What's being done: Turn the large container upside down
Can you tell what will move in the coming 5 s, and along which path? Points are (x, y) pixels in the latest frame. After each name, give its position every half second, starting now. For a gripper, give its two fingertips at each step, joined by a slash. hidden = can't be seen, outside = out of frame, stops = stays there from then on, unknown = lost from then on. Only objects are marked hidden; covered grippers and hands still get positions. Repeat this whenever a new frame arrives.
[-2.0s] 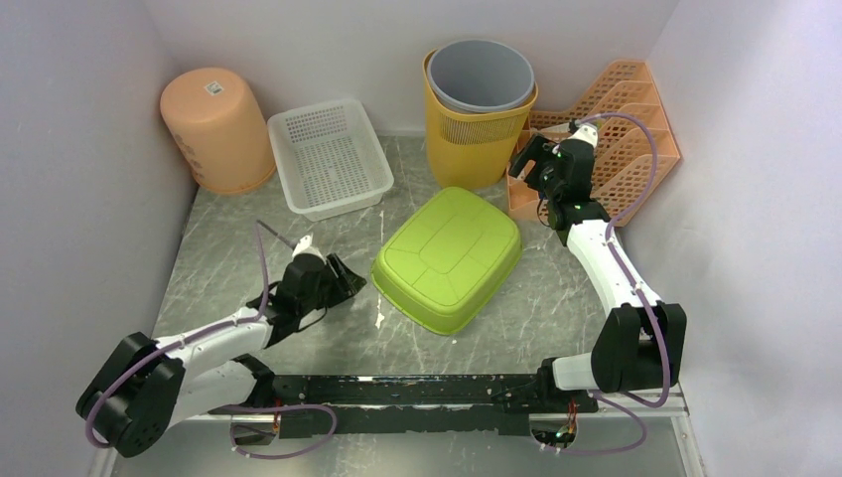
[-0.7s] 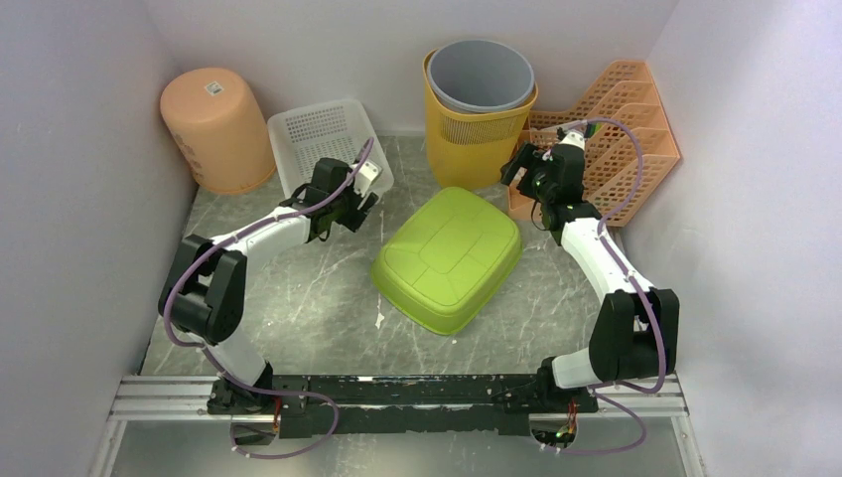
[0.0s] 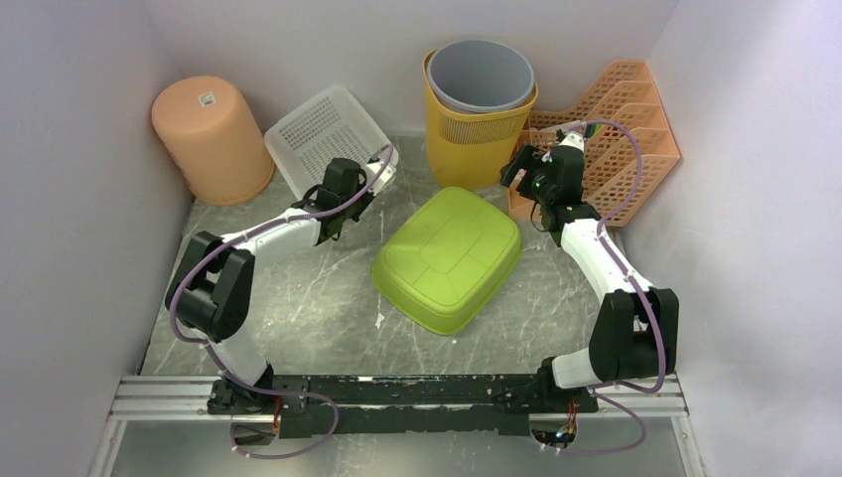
white perforated basket: (329, 149) (369, 161) (355, 169) (335, 181) (325, 202) (320, 214) (320, 215) (318, 220) (307, 243) (296, 267) (292, 274)
robot's left gripper: (357, 197)/(358, 198) (374, 174)/(376, 175) (368, 187)/(369, 187) (330, 220)/(331, 218) (305, 270)/(321, 251) (308, 250)/(329, 234) (328, 176)/(357, 166) (311, 199)/(338, 189) (290, 228)/(313, 205) (271, 258)/(297, 234) (267, 208)/(300, 188)
robot's right gripper: (503, 169)/(532, 181) (504, 169)/(532, 180) (506, 169)/(534, 180) (504, 173)/(532, 184) (504, 172)/(532, 184) (499, 174)/(527, 185) (494, 180)/(522, 189) (494, 180)/(522, 190) (493, 187)/(521, 196) (438, 178)/(468, 179) (360, 220)/(389, 211)

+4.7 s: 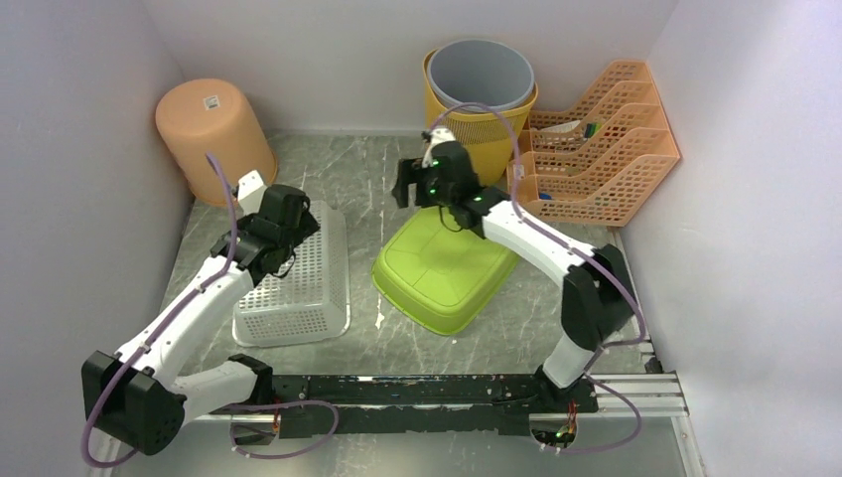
white perforated basket: (292, 274) (292, 274) (265, 277) (233, 282) (226, 283) (226, 283) (226, 283) (226, 283) (226, 283) (218, 285) (214, 286)
green plastic tub: (446, 260) (446, 260) (446, 260) (446, 260) (446, 260) (446, 260) (446, 260) (435, 255) (383, 235) (361, 226) (358, 225)
robot's left gripper: (274, 240)/(305, 220) (261, 185)/(297, 165) (262, 177)/(301, 160) (263, 175)/(303, 160) (271, 172)/(312, 163) (309, 193)/(345, 194) (319, 190)/(353, 192) (317, 191)/(352, 194) (312, 191)/(348, 193) (316, 204)/(350, 208) (370, 240)/(396, 251)
robot's right gripper: (394, 192)/(424, 187) (346, 239)/(374, 227) (320, 268)/(346, 253) (264, 287)/(286, 268) (304, 253)/(332, 236) (437, 209)/(473, 214) (472, 242)/(510, 254) (471, 246)/(507, 261) (424, 222)/(455, 237) (392, 202)/(425, 214) (482, 164)/(514, 186)

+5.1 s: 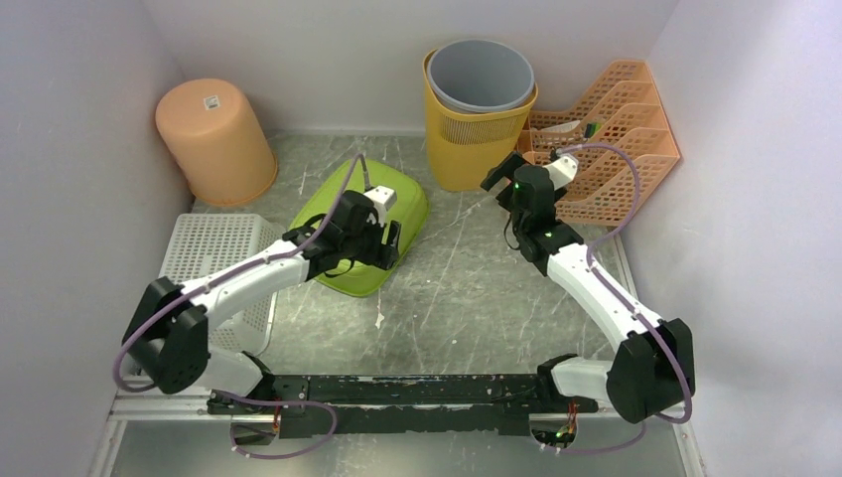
green plastic tub: (358, 225) (358, 225) (345, 209) (327, 183) stops
robot's left gripper: (372, 245)/(398, 256) (371, 232)/(399, 240) (361, 192)/(389, 192) (337, 166)/(364, 164) (331, 165)/(363, 167) (350, 152)/(385, 156) (362, 200)/(395, 207) (358, 209)/(391, 216) (356, 211)/(389, 219) (353, 216)/(385, 224) (352, 221)/(385, 229)
robot's right gripper: (491, 170)/(523, 193) (506, 177)/(536, 200) (524, 181)/(555, 205) (527, 184)/(557, 208) (524, 187)/(554, 210) (526, 130)/(558, 152) (516, 78)/(546, 100) (509, 75)/(535, 98) (510, 72)/(533, 93) (512, 79)/(528, 90) (524, 86)/(525, 87)

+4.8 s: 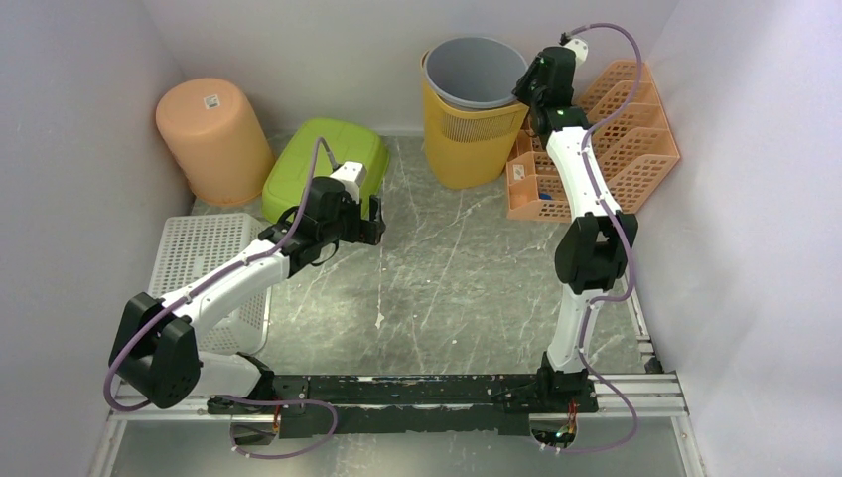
grey bucket: (472, 99) (476, 82) (480, 65) (486, 61) (478, 141) (454, 226) (449, 253) (450, 254) (451, 253) (459, 245) (431, 242)
yellow mesh bin: (474, 117) (468, 120) (462, 123) stops
robot's left gripper: (352, 219)/(385, 227) (352, 221)/(384, 229) (350, 219)/(383, 226) (342, 198)/(377, 203) (304, 172)/(346, 172) (296, 170)/(339, 169) (295, 172)/(338, 172) (307, 187)/(348, 188) (307, 187)/(347, 188) (307, 190)/(346, 191) (297, 165)/(339, 165)
robot's right gripper: (518, 84)/(525, 88) (517, 86)/(519, 87) (523, 49)/(524, 50) (585, 9)/(587, 10) (583, 105)/(585, 106) (512, 199)/(514, 200) (506, 196)/(528, 202) (472, 190)/(496, 185) (393, 261)/(414, 243) (394, 267)/(413, 253) (410, 248)/(413, 246)

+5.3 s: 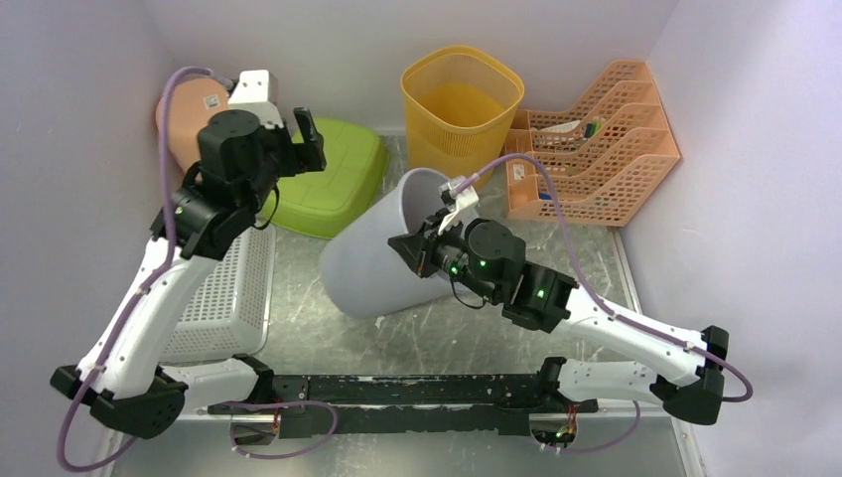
grey bucket: (393, 244) (365, 257) (339, 276) (363, 255) (354, 243) (386, 240) (404, 269) (406, 270) (406, 269) (405, 269) (386, 268)
robot's left gripper: (274, 138)/(321, 137) (266, 133)/(314, 131) (272, 138)/(319, 137) (275, 140)/(322, 139) (276, 138)/(323, 137) (279, 143)/(325, 143) (284, 153)/(329, 154) (287, 154)/(332, 156) (290, 154)/(334, 156) (298, 152)/(342, 155) (312, 142)/(354, 149)
robot's right gripper: (391, 237)/(394, 236) (384, 240)/(386, 239) (375, 247)/(376, 247) (413, 233)/(413, 234) (415, 225)/(414, 227) (443, 241)/(442, 247) (462, 258)/(462, 271) (469, 225)/(466, 237) (476, 125)/(484, 130) (476, 240)/(496, 244) (442, 282)/(461, 281)

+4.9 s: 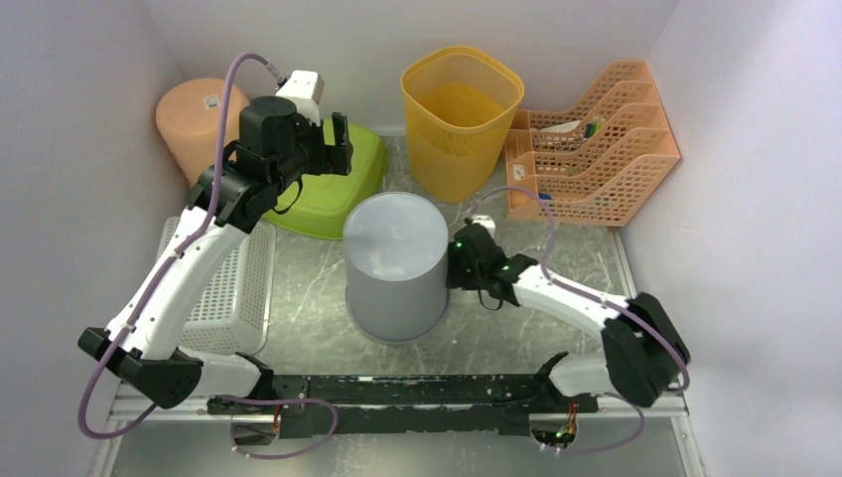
grey bucket: (396, 268) (321, 268) (305, 271) stops
yellow mesh bin: (459, 123) (459, 123) (459, 123) (459, 123) (459, 123) (459, 123) (475, 138) (452, 182) (444, 203) (439, 210) (433, 212)
robot's left gripper: (309, 142)/(352, 148) (313, 142)/(355, 150) (313, 147)/(354, 156) (315, 150)/(356, 156) (318, 155)/(359, 160) (319, 156)/(360, 161) (317, 157)/(358, 161) (306, 151)/(348, 155) stops
robot's right gripper: (449, 277)/(469, 277) (381, 270)/(399, 267) (371, 267)/(391, 263) (409, 170)/(444, 163) (419, 119)/(455, 102) (428, 128)/(444, 118) (442, 133)/(444, 132) (469, 170)/(471, 170) (483, 194)/(484, 196) (481, 206)/(484, 212) (467, 211)/(468, 212)

